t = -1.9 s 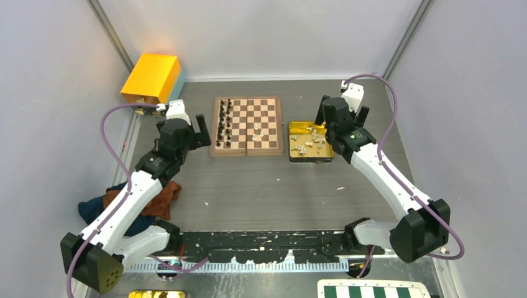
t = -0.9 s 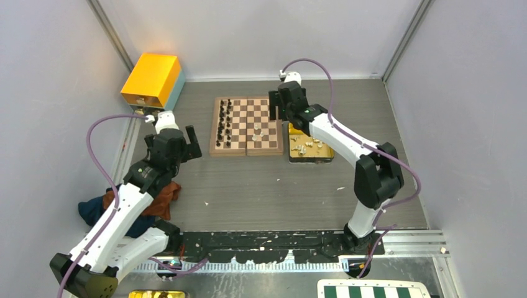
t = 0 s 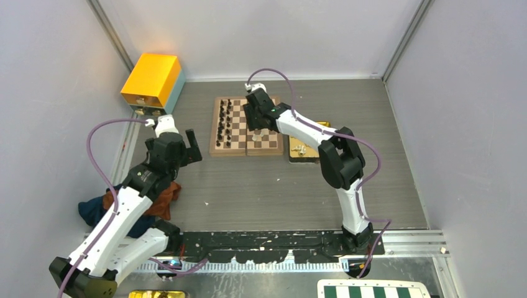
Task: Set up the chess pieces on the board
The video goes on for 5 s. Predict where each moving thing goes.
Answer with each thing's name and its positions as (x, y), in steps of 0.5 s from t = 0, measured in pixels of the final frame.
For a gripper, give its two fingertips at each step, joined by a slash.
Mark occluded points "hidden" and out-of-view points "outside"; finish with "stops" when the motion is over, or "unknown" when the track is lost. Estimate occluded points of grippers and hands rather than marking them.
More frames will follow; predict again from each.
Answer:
right gripper: (251, 130)/(272, 127) (249, 130)/(268, 127) (251, 129)/(268, 127) (254, 127)/(267, 125) (254, 128)/(265, 126) (254, 128)/(263, 127) (259, 119)/(267, 118) (263, 109)/(271, 109) (263, 106)/(270, 105) stops

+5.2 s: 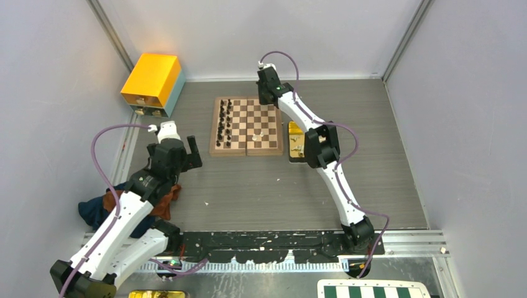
white chess piece: (261, 135) (261, 135) (261, 135) (261, 135) (261, 135) (261, 135) (261, 135) (261, 135) (261, 135) (261, 135) (262, 124)
left gripper: (150, 147)/(190, 137) (151, 146)/(192, 136) (155, 143)/(194, 132) (159, 140)/(196, 128) (161, 138)/(198, 125) (160, 141)/(196, 126) (158, 144)/(194, 128) stops
right gripper: (261, 105)/(268, 105) (258, 105)/(273, 105) (264, 105)/(281, 104) (271, 104)/(289, 104) (276, 113)/(295, 112) (268, 125)/(287, 123) (261, 132)/(279, 128) (259, 133)/(276, 129) (258, 133)/(274, 130) (259, 134)/(269, 132) (259, 124)/(267, 122)

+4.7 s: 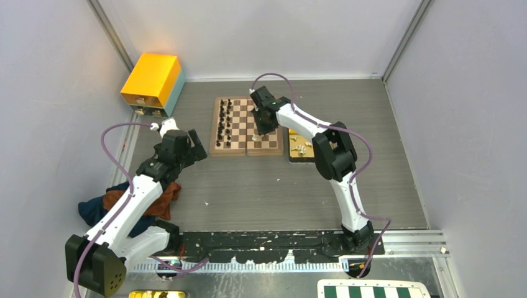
white chess piece: (261, 135) (263, 115) (263, 114) (264, 113) (264, 112) (265, 111) (265, 111) (265, 111) (265, 111) (265, 111) hidden
right gripper: (259, 134)/(267, 133) (259, 115)/(268, 113) (260, 113)/(268, 112) (261, 112)/(269, 111) (261, 111)/(269, 111) (262, 111)/(270, 110) (261, 110)/(274, 109) (261, 110)/(276, 108) (259, 111)/(274, 109) stops

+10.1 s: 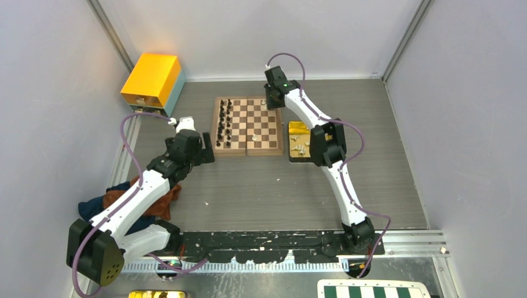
right gripper: (268, 109)/(277, 108) (268, 109)/(278, 108) (267, 109)/(279, 108) (265, 109)/(279, 108) (266, 110)/(280, 108) (263, 119)/(281, 116) (253, 131)/(272, 127) (249, 138)/(267, 132) (249, 137)/(266, 132) (251, 138)/(262, 135) (254, 134)/(261, 133)

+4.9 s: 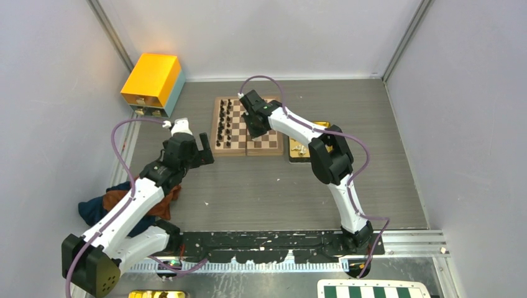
white chess piece: (254, 137) (262, 126) (269, 118) (270, 118) (272, 118) (273, 119) (271, 117) stops
right gripper: (252, 137)/(259, 136) (259, 126)/(266, 124) (265, 117)/(272, 115) (267, 117)/(274, 116) (269, 118)/(276, 116) (270, 118)/(277, 116) (269, 116)/(275, 114) (268, 115)/(275, 114) (269, 114)/(276, 113) (269, 113)/(277, 111) (267, 113)/(280, 111)

